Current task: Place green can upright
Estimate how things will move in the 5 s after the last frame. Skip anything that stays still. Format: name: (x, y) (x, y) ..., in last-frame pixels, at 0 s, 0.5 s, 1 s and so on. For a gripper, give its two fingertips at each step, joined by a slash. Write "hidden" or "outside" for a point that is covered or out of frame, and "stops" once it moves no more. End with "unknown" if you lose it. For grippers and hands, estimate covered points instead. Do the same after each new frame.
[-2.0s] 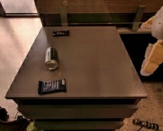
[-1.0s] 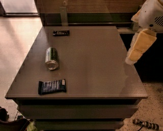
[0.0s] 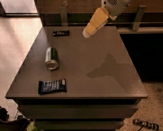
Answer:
green can: (52, 59) (52, 59) (52, 59) (52, 59) (52, 59) (52, 59) (52, 59) (52, 59) (52, 59) (53, 58) (57, 57)
robot gripper: (85, 36)/(113, 20) (74, 37)/(106, 25) (68, 36)/(102, 28) (65, 36)/(100, 29) (59, 39)/(95, 34) (48, 45)/(86, 41) (40, 50)/(79, 46) (35, 52)/(75, 49) (34, 55)/(72, 53) (39, 57)/(70, 56) (50, 58)/(64, 56)

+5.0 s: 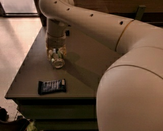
green can: (57, 57) (55, 58) (54, 58) (58, 53) (62, 47) (65, 45) (63, 40) (64, 30) (58, 29) (53, 31) (51, 34)
robot gripper: (50, 58)/(64, 56) (47, 59)/(62, 57) (47, 59)/(61, 57) (50, 54)/(65, 52) (54, 48)/(69, 45) (56, 46)/(69, 40) (54, 41)/(65, 35) (55, 28)/(62, 24) (48, 29)/(56, 25) (44, 33)/(52, 26) (42, 36)/(50, 29)

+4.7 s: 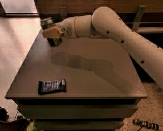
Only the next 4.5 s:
green can: (51, 32) (50, 35) (49, 38) (47, 42) (45, 47) (44, 51) (43, 52) (42, 53) (41, 54) (42, 55)
robot gripper: (42, 34)/(51, 27) (42, 37)/(50, 30) (41, 41)/(49, 32) (39, 45)/(46, 36) (36, 50)/(45, 41) (36, 54)/(44, 45) (34, 55)/(43, 46) (33, 56)/(41, 47) (33, 57)/(41, 48) (33, 57)/(41, 48)

